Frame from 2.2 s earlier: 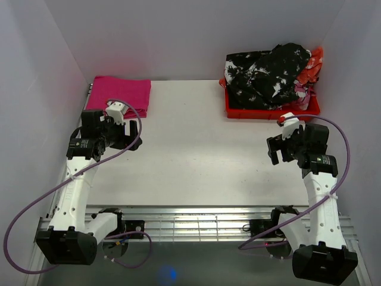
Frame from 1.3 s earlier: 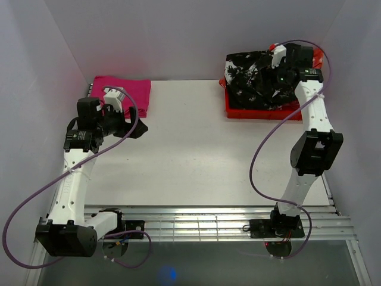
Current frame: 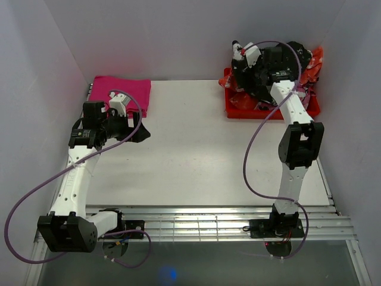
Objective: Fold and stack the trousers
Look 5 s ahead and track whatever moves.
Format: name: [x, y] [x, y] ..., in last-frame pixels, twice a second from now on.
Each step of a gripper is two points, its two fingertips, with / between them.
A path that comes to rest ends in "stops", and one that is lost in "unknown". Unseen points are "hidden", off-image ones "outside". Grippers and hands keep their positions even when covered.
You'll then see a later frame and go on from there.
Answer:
black and white patterned trousers: [268, 71] [268, 53] [217, 74] [191, 121] [207, 153] [210, 153] [212, 151] [218, 142] [226, 133] [230, 138] [230, 130]
robot's left gripper: [134, 131]/[150, 134] [124, 131]/[142, 131] [102, 112]/[120, 106] [103, 112]/[120, 108] [128, 136]/[141, 142] [136, 167]/[147, 177] [132, 176]/[139, 183] [115, 131]/[115, 131] [84, 126]/[84, 126] [99, 121]/[99, 121] [109, 106]/[117, 105]
robot's right gripper: [255, 75]/[255, 75] [279, 13]/[280, 12] [203, 36]/[203, 35] [207, 95]/[207, 95] [255, 148]/[270, 142] [280, 169]/[295, 162] [273, 182]/[279, 179] [298, 135]/[298, 135] [299, 135]/[299, 135] [298, 126]/[298, 126] [286, 101]/[300, 88]

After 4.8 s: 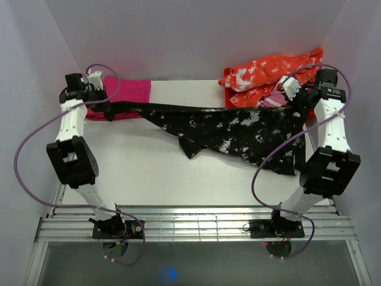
black and white patterned trousers: [232, 131] [227, 129] [222, 128] [220, 127] [220, 127] [218, 126] [223, 136] [223, 140] stops
robot's left gripper: [112, 108]/[112, 108] [121, 122]/[129, 123] [162, 143]/[168, 148] [180, 148]/[185, 154] [178, 141]/[182, 150] [186, 146]/[188, 152] [165, 136]/[165, 136] [144, 135]/[144, 135] [134, 145]/[139, 156] [126, 153]/[133, 158] [132, 167]/[138, 165]
robot's right gripper: [294, 109]/[294, 109] [300, 120]/[315, 108] [282, 160]/[296, 155] [274, 161]/[287, 159] [274, 161]/[287, 160] [279, 156]/[280, 156] [288, 131]/[288, 131] [287, 140]/[288, 140] [287, 147]/[288, 147] [289, 145]/[290, 145] [289, 143]/[289, 143]

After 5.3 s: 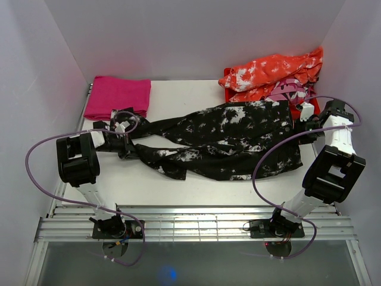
black and white patterned trousers: [223, 141] [219, 136] [220, 142] [220, 142] [220, 142] [220, 143] [219, 145] [219, 144] [219, 143] [219, 143] [214, 142]
robot's left gripper: [143, 156]/[143, 156] [121, 131]/[121, 131] [126, 145]/[137, 159] [101, 155]/[111, 169] [115, 151]/[122, 167] [99, 140]/[99, 140] [104, 170]/[104, 170] [97, 138]/[105, 146] [87, 158]/[99, 166] [89, 162]/[101, 171] [91, 161]/[91, 161]
robot's right gripper: [289, 143]/[290, 143] [289, 150]/[290, 150] [293, 154]/[294, 154] [294, 155]/[295, 155] [295, 155]/[295, 155] [296, 156]/[297, 156] [299, 160]/[300, 159] [297, 155]/[310, 149] [304, 162]/[315, 154] [278, 191]/[284, 181] [286, 180]/[286, 180]

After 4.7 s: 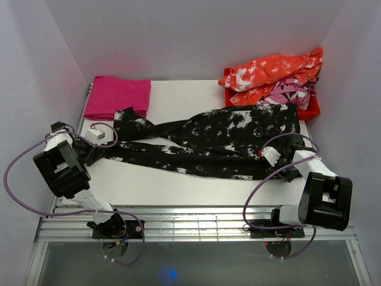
black and white patterned trousers: [219, 143] [211, 141] [211, 142] [212, 142] [215, 144] [215, 146] [216, 146] [217, 154] [218, 161] stops
robot's left gripper: [92, 162]/[92, 162] [71, 118]/[79, 122] [82, 134]/[96, 137] [97, 131]/[107, 131] [97, 162]/[105, 165] [89, 180]/[98, 183] [89, 179]/[99, 182] [89, 188]/[98, 191] [80, 182]/[93, 188] [97, 157]/[109, 167] [141, 163]/[146, 176]
robot's right gripper: [286, 180]/[286, 180] [301, 185]/[301, 185] [299, 175]/[301, 172] [289, 177]/[292, 175] [295, 177]/[299, 174] [308, 174]/[316, 170] [294, 178]/[302, 177] [308, 184]/[308, 184] [319, 189]/[321, 189] [307, 172]/[313, 168] [292, 190]/[296, 187]

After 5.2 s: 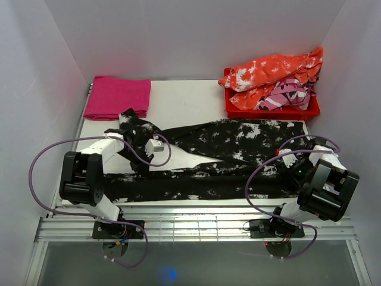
robot's left gripper: [148, 174]/[148, 174] [130, 167]/[135, 173] [122, 134]/[129, 142] [125, 140]/[125, 140] [195, 145]/[198, 154] [181, 119]/[191, 129] [136, 113]/[153, 113] [121, 110]/[140, 109] [136, 115]/[151, 130] [169, 138]/[173, 158] [178, 141]/[181, 157]
robot's right gripper: [294, 190]/[298, 187] [296, 191]/[300, 187] [290, 166]/[295, 161] [278, 156]/[283, 151] [276, 153]/[282, 149] [272, 152]/[277, 148] [205, 138]/[218, 130] [203, 142]/[206, 141] [207, 124]/[207, 124] [198, 135]/[198, 135] [196, 140]/[196, 140]

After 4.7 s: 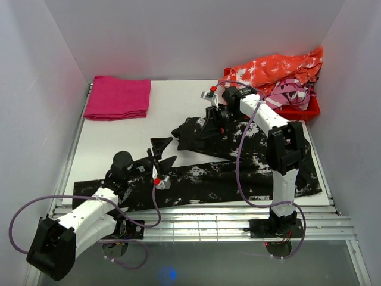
black and white patterned trousers: [215, 168] [215, 168] [215, 167] [213, 167] [205, 167] [197, 167] [198, 166] [199, 166] [199, 165] [197, 160] [196, 160]
robot's left gripper: [173, 139]/[177, 156] [179, 142]/[181, 156] [179, 136]/[179, 136] [154, 115]/[154, 115] [124, 124]/[124, 124] [80, 144]/[80, 144] [79, 145]/[79, 145] [84, 138]/[96, 144] [102, 192]/[107, 193] [93, 188]/[97, 188] [78, 156]/[89, 159]
robot's right gripper: [197, 139]/[197, 139] [196, 140]/[196, 140] [194, 141]/[193, 141] [209, 139]/[213, 136] [241, 159]/[249, 150] [256, 157]/[265, 150] [257, 157]/[265, 149] [259, 151]/[271, 140] [273, 170]/[284, 158] [268, 186]/[277, 175] [265, 161]/[275, 151]

